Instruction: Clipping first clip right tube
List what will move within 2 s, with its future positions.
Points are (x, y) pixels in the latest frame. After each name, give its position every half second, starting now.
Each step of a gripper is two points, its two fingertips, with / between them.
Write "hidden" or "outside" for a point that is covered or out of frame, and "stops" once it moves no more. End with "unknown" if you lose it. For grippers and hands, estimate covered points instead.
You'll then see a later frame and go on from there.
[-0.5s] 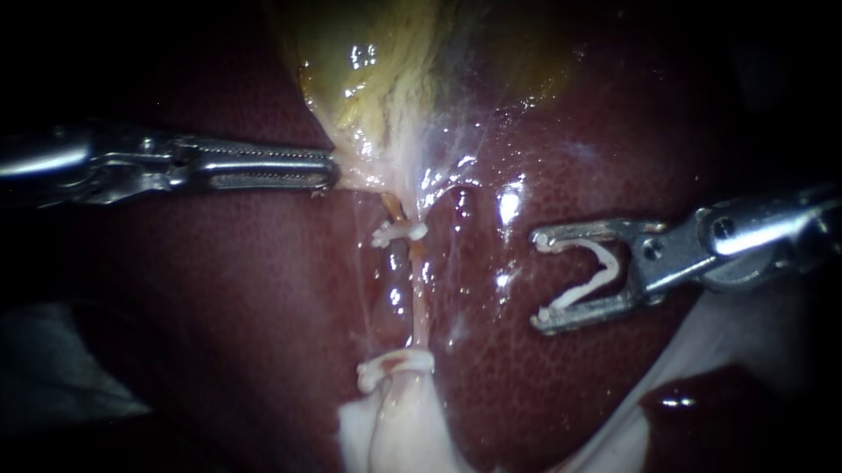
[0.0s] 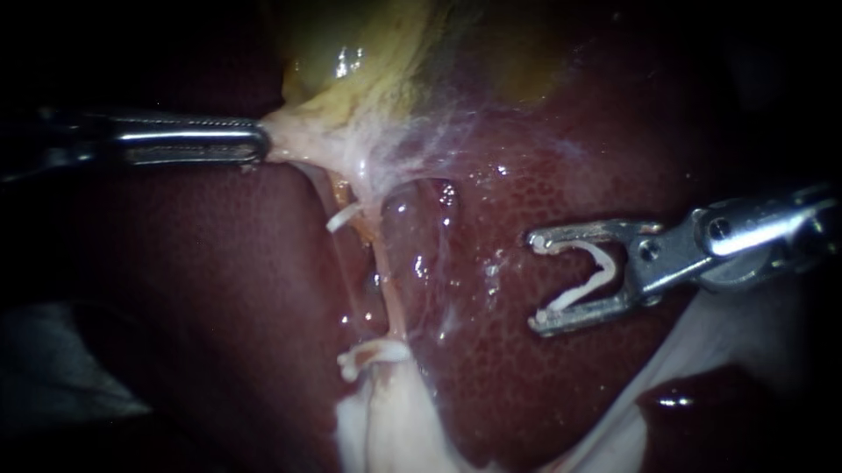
white surgical clip: (579, 277) (508, 288) (430, 302) (395, 323) (385, 348)
right gripper: (529, 239)/(531, 326) (464, 255)/(461, 335) (393, 273)/(383, 341) (360, 297)/(350, 360) (342, 325)/(341, 386)

